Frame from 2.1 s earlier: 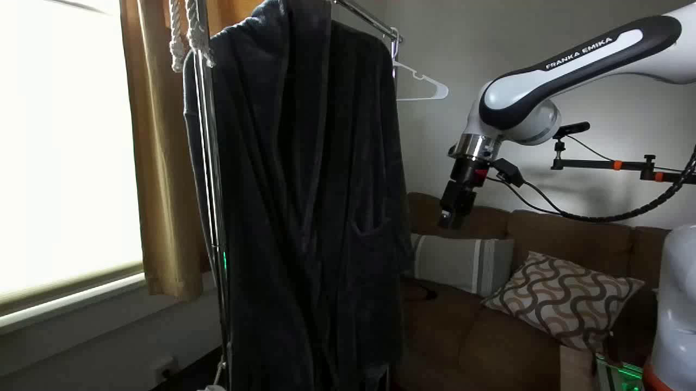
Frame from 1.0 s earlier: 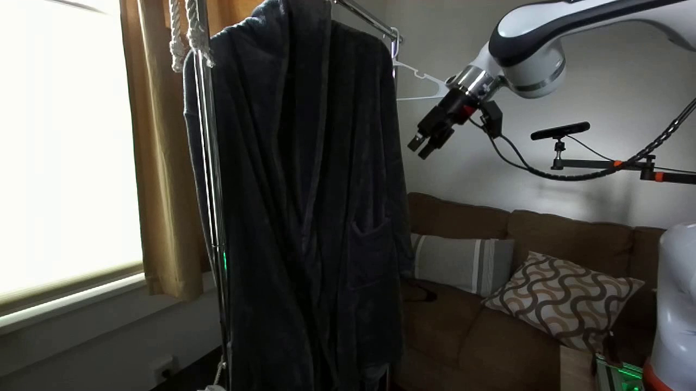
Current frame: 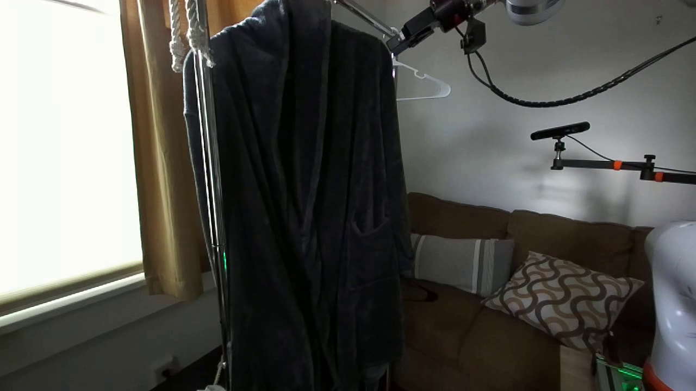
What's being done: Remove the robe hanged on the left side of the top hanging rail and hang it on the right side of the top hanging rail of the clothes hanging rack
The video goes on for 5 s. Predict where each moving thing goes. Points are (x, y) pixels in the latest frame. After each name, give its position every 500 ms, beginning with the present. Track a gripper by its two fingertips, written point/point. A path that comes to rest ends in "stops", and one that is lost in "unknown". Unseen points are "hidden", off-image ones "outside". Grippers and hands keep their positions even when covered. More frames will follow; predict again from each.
dark grey robe on a hanger: (304, 195) (304, 195) (304, 195) (304, 195) (302, 194) (298, 192) (318, 194) (341, 195) (352, 192) (411, 207) (472, 233)
gripper: (392, 53)/(389, 49) (381, 15)/(384, 16) (349, 8)/(354, 6) (326, 19)/(330, 15) (314, 38)/(319, 35) (306, 43)/(308, 42) (325, 37)/(326, 36) (351, 14)/(352, 13) outside (432, 30)/(432, 28) (473, 102)/(473, 101)

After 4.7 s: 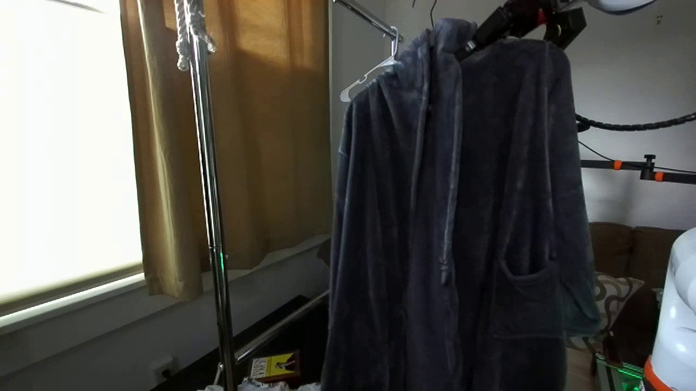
dark grey robe on a hanger: (456, 222) (487, 244) (500, 265) (485, 279) (475, 281) (483, 286) (481, 283) (476, 277) (470, 277) (462, 266) (452, 255)
gripper: (455, 65)/(455, 64) (483, 123)/(482, 123) (476, 144)/(475, 144) (463, 161)/(461, 160) (459, 170)/(458, 169) (479, 178)/(477, 178) (483, 175)/(482, 175) (468, 176)/(466, 175) (461, 174)/(459, 174) (449, 169)/(448, 168) (440, 156)/(439, 155)

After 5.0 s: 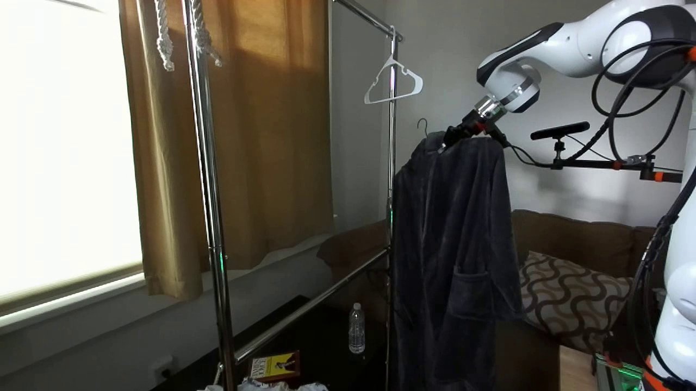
dark grey robe on a hanger: (452, 255) (447, 252) (438, 234) (428, 219) (424, 207) (413, 191) (400, 182) (394, 188) stops
gripper: (440, 156)/(439, 155) (435, 154)/(434, 153) (436, 123)/(436, 122) (431, 103)/(430, 102) (430, 97)/(430, 96) (428, 76)/(428, 75) (417, 61)/(417, 60) (403, 68)/(402, 68) (401, 78)/(400, 76) (426, 78)/(419, 71) (469, 94)/(459, 85)

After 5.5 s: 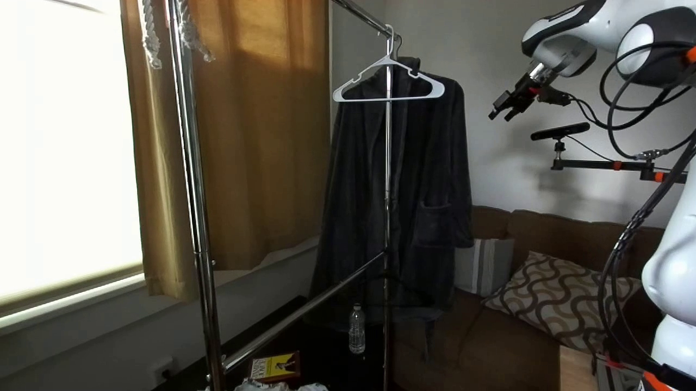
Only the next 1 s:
gripper: (506, 120)/(492, 119) (497, 135)/(489, 130) (477, 147)/(480, 135)

